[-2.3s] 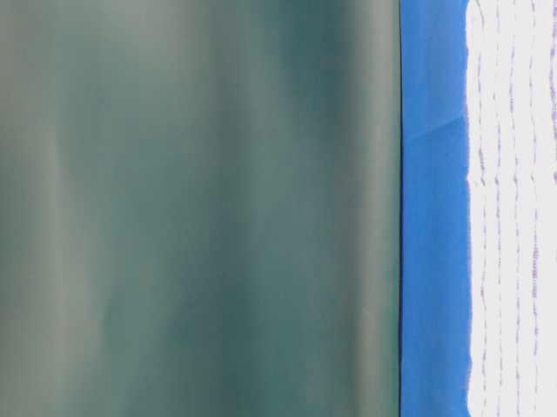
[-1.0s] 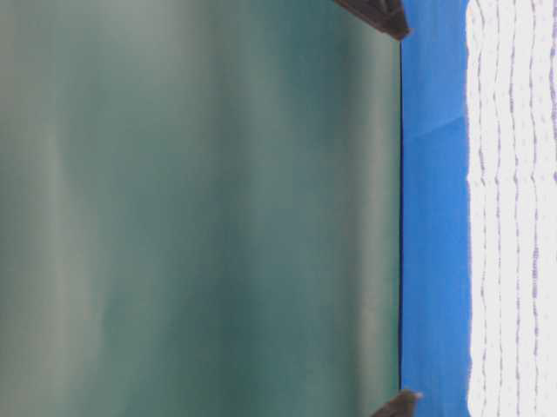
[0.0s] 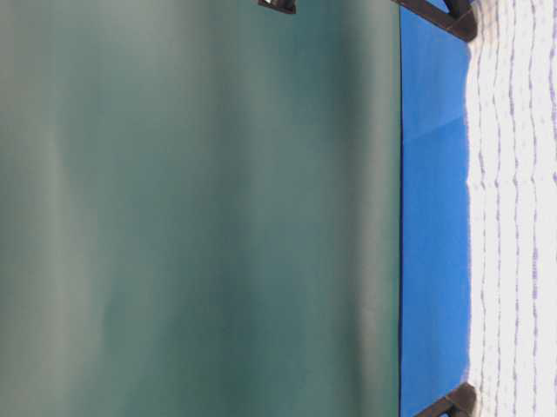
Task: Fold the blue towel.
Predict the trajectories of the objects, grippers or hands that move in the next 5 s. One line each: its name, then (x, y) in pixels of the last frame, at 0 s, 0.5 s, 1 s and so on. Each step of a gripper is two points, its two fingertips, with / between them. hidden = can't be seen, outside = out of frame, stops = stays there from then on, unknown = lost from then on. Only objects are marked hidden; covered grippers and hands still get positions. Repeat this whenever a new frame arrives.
white towel with blue stripes: (515, 208) (510, 208) (506, 208) (513, 208) (530, 208) (542, 208) (553, 208) (553, 208) (551, 203) (548, 174) (523, 185)
right gripper: (470, 38)/(473, 35) (451, 37)/(456, 33) (440, 36)/(446, 31) outside outside outside outside outside outside outside outside
left gripper: (467, 386)/(473, 390) (455, 387)/(462, 392) (447, 387)/(456, 394) outside outside outside outside outside (541, 414)/(547, 415) outside outside

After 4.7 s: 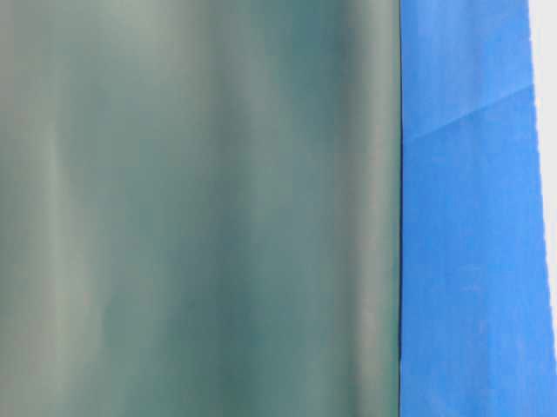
white towel with blue stripes: (547, 156) (507, 205) (494, 206) (479, 207) (466, 242) (459, 220) (456, 147) (453, 75) (467, 110) (482, 146) (497, 183)
right gripper: outside outside outside (365, 70)/(371, 64) (343, 140)/(348, 135) (329, 169)/(334, 165) (327, 154)/(331, 151) (324, 139)/(327, 136) (343, 169)/(347, 165) (363, 200)/(367, 196) (382, 231)/(388, 227)
left gripper: outside outside outside outside (386, 296)/(398, 307) (385, 231)/(396, 240) (382, 117)/(393, 122) (380, 3)/(390, 4) (423, 71)/(434, 75) (468, 144)/(480, 151) (512, 217)/(525, 226)

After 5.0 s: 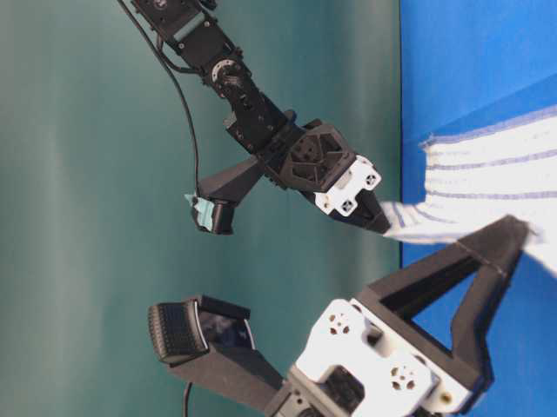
white towel with blue stripes: (498, 184) (496, 207) (496, 212) stops
right gripper: (383, 232)/(388, 228) (374, 213)/(380, 210) (359, 138)/(366, 134) (363, 57)/(375, 49) (362, 21)/(382, 9) (365, 39)/(383, 29) (380, 124)/(388, 119) (417, 161)/(425, 157) (427, 161)/(433, 157) (437, 159)/(442, 155) (447, 150)/(453, 145)
left gripper: (513, 220)/(527, 228) (488, 267)/(501, 298) (402, 331)/(415, 343) (366, 376)/(376, 382) outside outside (386, 281)/(396, 285) (411, 255)/(420, 258) (422, 252)/(429, 255) (434, 253)/(440, 256) (445, 262)/(452, 267)

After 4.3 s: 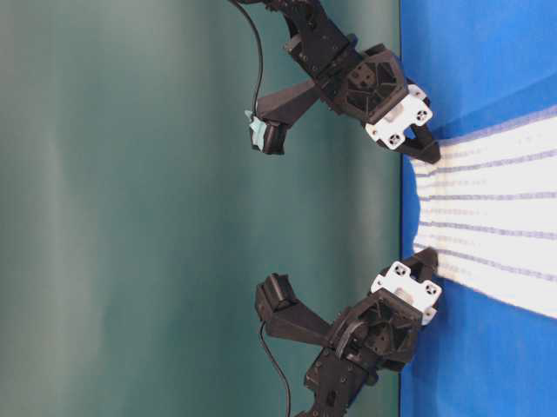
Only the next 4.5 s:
white towel with blue stripes: (493, 212) (495, 212) (497, 211) (500, 211) (512, 212) (524, 213) stops
right gripper: (433, 162)/(438, 158) (443, 153)/(449, 149) (453, 145)/(460, 139) (469, 136)/(476, 129) (509, 128)/(513, 120) (550, 119)/(550, 110) (526, 112)/(545, 98) (485, 105)/(527, 83) (338, 23)/(346, 16) outside
left gripper: (430, 249)/(435, 253) (441, 259)/(448, 263) (453, 268)/(461, 273) (470, 279)/(478, 285) (510, 296)/(514, 302) (550, 312)/(550, 320) (528, 330)/(547, 349) (488, 349)/(528, 381) outside outside

